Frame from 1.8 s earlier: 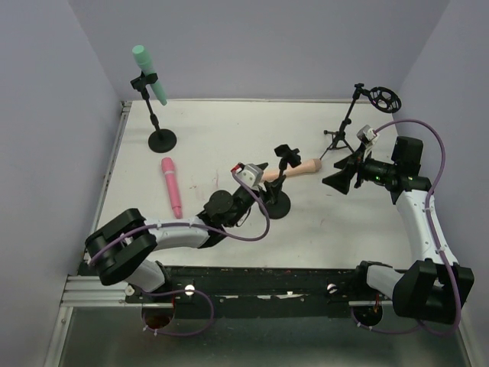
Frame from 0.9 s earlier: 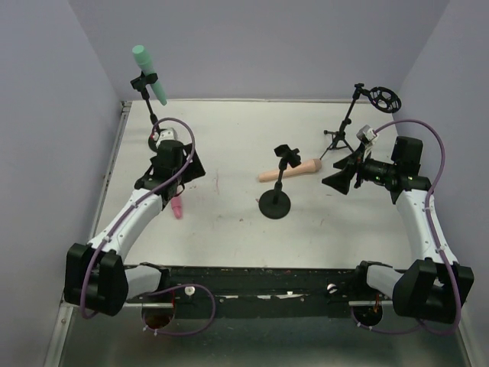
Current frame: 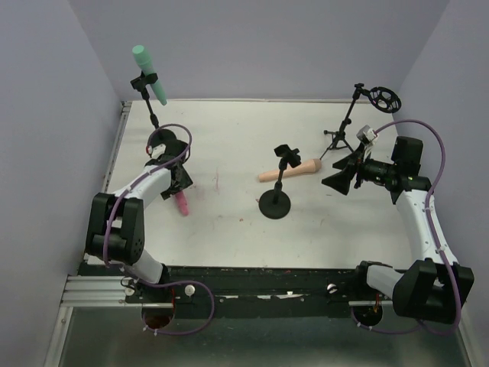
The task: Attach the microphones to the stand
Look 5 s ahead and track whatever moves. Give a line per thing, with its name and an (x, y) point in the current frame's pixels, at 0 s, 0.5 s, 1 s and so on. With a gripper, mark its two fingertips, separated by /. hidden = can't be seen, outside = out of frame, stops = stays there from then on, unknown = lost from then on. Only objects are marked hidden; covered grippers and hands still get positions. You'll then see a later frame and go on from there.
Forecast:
pink microphone: (175, 186) (174, 186) (195, 192) (216, 199) (215, 198) (219, 180) (235, 175) (262, 171) (293, 171) (300, 172) (301, 171)
robot's left gripper: (169, 194)/(184, 186) (176, 194)/(183, 190) (199, 201)/(206, 199) (208, 211)/(223, 209) (212, 209)/(219, 209) (216, 194)/(224, 195) (230, 182)/(236, 186) (257, 190)/(261, 198) (288, 188)/(292, 196) (291, 188)/(295, 196) (293, 187)/(297, 195)
robot's right gripper: (323, 180)/(333, 165) (323, 181)/(333, 166) (323, 182)/(333, 167) (323, 182)/(333, 167) (323, 182)/(333, 167) (325, 180)/(335, 163) (330, 173)/(338, 146) (310, 177)/(305, 146) (309, 171)/(301, 143) (307, 164)/(301, 148) (308, 166)/(300, 146)

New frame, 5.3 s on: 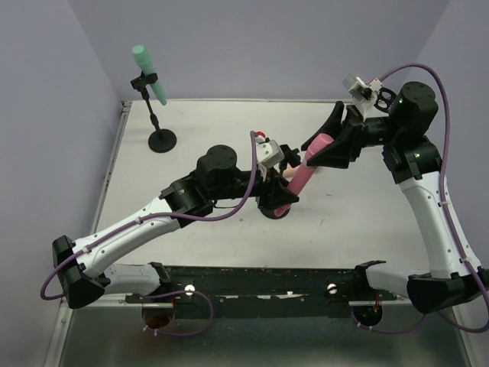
pink microphone: (303, 173) (305, 168) (306, 166) (305, 165) (279, 168) (249, 174) (250, 175) (253, 170) (262, 154) (275, 147) (282, 146)
robot's left gripper: (295, 188)/(299, 196) (289, 186)/(298, 207) (294, 178)/(303, 202) (299, 186)/(302, 193) (269, 188)/(273, 198) (239, 194)/(244, 204) (241, 200)/(245, 209) (243, 187)/(248, 196) (251, 172)/(256, 181) (262, 166)/(265, 174) (269, 166)/(272, 174)
robot's right gripper: (307, 161)/(301, 148) (307, 156)/(301, 143) (308, 154)/(302, 141) (307, 154)/(301, 140) (307, 162)/(301, 136) (297, 174)/(298, 147) (293, 172)/(293, 147) (292, 173)/(289, 149) (290, 166)/(289, 159) stops

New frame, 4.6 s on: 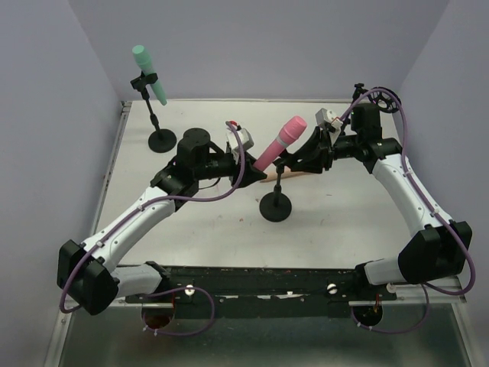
pink microphone: (278, 147) (284, 146) (286, 147) (289, 149) (286, 151) (286, 151) (286, 151) (285, 150) (283, 150) (265, 151) (264, 152)
black round-base microphone stand: (277, 187) (277, 188) (277, 189) (278, 188) (278, 188) (278, 188) (278, 188) (278, 187) (276, 188) (259, 189) (259, 190)
robot's left gripper: (264, 166)/(267, 174) (271, 166)/(274, 174) (272, 166)/(275, 174) (269, 161)/(275, 174) (240, 154)/(256, 178) (260, 195)/(276, 219) (278, 184)/(296, 197) (285, 175)/(297, 180) (288, 176)/(288, 176) (244, 153)/(244, 153) (251, 178)/(253, 180)
robot's right gripper: (290, 168)/(289, 159) (290, 169)/(289, 160) (290, 170)/(289, 160) (293, 181)/(287, 156) (301, 186)/(301, 162) (304, 188)/(310, 166) (305, 178)/(316, 158) stops

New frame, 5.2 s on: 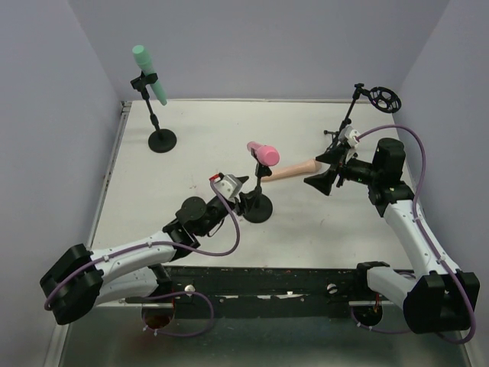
pink microphone: (264, 153) (262, 153) (258, 149) (239, 130) (198, 76) (200, 65) (194, 73) stops
black round-base microphone stand: (259, 190) (259, 190) (255, 187) (237, 170) (202, 124) (204, 114) (202, 120) stops
robot's left gripper: (250, 177)/(262, 188) (260, 175)/(268, 181) (266, 173)/(267, 174) (240, 155)/(241, 155) (201, 102)/(203, 102) (201, 98)/(202, 98) (195, 103)/(205, 105) (188, 113)/(206, 115) (184, 129)/(205, 130) (181, 163)/(205, 171) (183, 165)/(206, 175)
robot's right gripper: (305, 178)/(316, 158) (305, 178)/(316, 158) (305, 178)/(316, 158) (305, 178)/(316, 158) (304, 179)/(315, 159) (303, 181)/(313, 162) (303, 181)/(313, 163) (304, 181)/(314, 161) (310, 176)/(322, 157) (325, 141)/(343, 126) (344, 117)/(363, 118)

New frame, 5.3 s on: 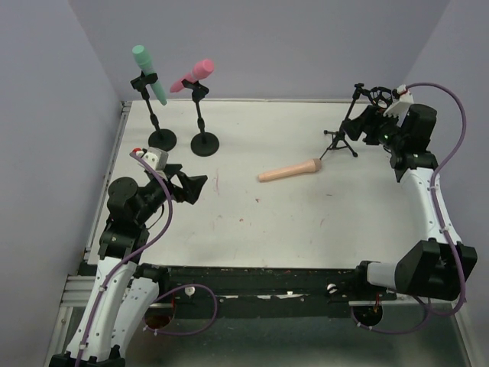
black tripod stand with ring mount: (356, 119) (356, 119) (357, 118) (354, 117) (359, 97) (293, 146) (285, 185) (293, 186) (298, 184) stops
robot's left gripper: (183, 165)/(206, 175) (184, 165)/(207, 175) (184, 165)/(207, 175) (184, 166)/(207, 175) (184, 166)/(207, 176) (181, 165)/(205, 175) (180, 167)/(204, 176) (180, 167)/(204, 177) (180, 167)/(204, 176) (196, 170)/(216, 182) (229, 169)/(246, 181)
robot's right gripper: (343, 125)/(361, 127) (334, 125)/(355, 121) (336, 114)/(352, 112) (344, 109)/(346, 109) (347, 89)/(349, 88) (286, 142)/(287, 140) (275, 187)/(275, 185) (286, 193)/(286, 188) (297, 207)/(299, 186) (316, 211)/(318, 185) (323, 204)/(329, 185)

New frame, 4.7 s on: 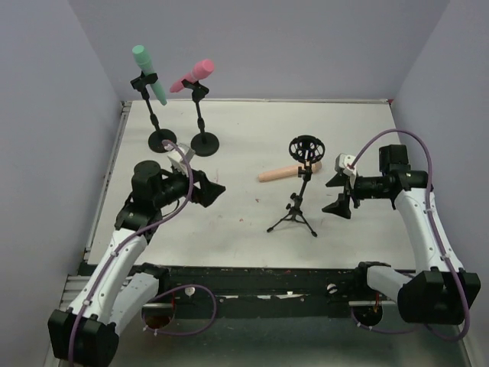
peach microphone: (290, 171) (290, 171) (290, 171) (290, 171) (290, 171) (290, 171) (290, 171) (291, 169) (301, 145) (303, 94) (289, 105)
robot's left gripper: (207, 174)/(225, 186) (242, 162)/(260, 174) (261, 160)/(275, 173) (271, 163)/(283, 174) (254, 166)/(268, 180) (211, 186)/(229, 207) (205, 181)/(225, 202) (205, 180)/(225, 201) (204, 180)/(225, 201) (203, 179)/(224, 199) (175, 139)/(201, 164)
robot's right gripper: (322, 209)/(326, 185) (324, 197)/(332, 180) (325, 193)/(334, 176) (325, 191)/(334, 176) (328, 188)/(335, 166) (320, 175)/(319, 153) (309, 177)/(308, 157) (310, 174)/(309, 159) (321, 158)/(323, 146) (339, 88)/(346, 71) (309, 102)/(310, 80)

